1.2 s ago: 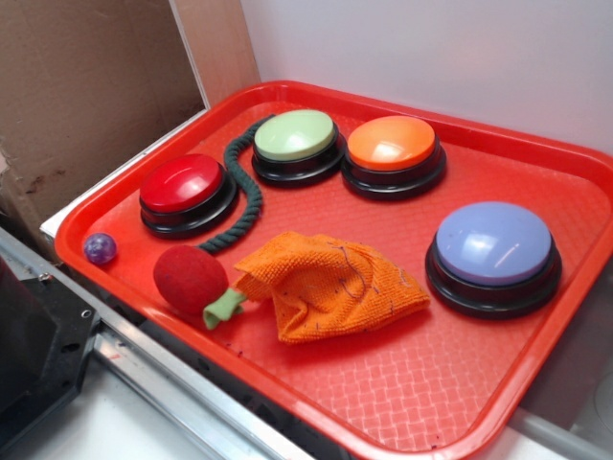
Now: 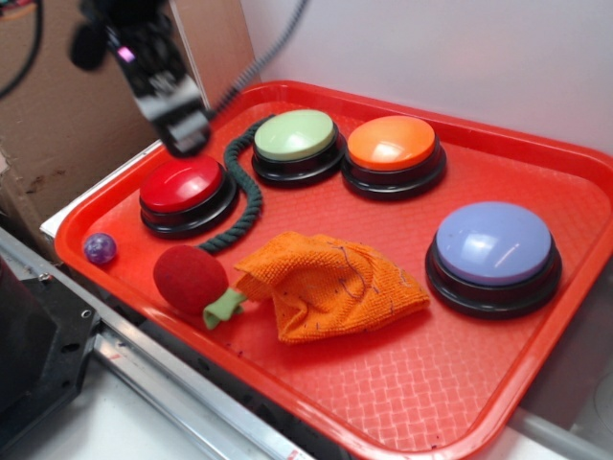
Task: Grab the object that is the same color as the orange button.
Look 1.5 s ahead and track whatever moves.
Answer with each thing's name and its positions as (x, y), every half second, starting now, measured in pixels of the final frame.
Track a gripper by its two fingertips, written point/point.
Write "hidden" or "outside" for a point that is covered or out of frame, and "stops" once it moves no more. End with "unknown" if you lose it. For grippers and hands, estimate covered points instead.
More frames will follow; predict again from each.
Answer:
robot's right gripper: (169, 91)/(200, 145) (263, 186)/(280, 249) (297, 260)/(308, 328) (303, 271)/(318, 321)

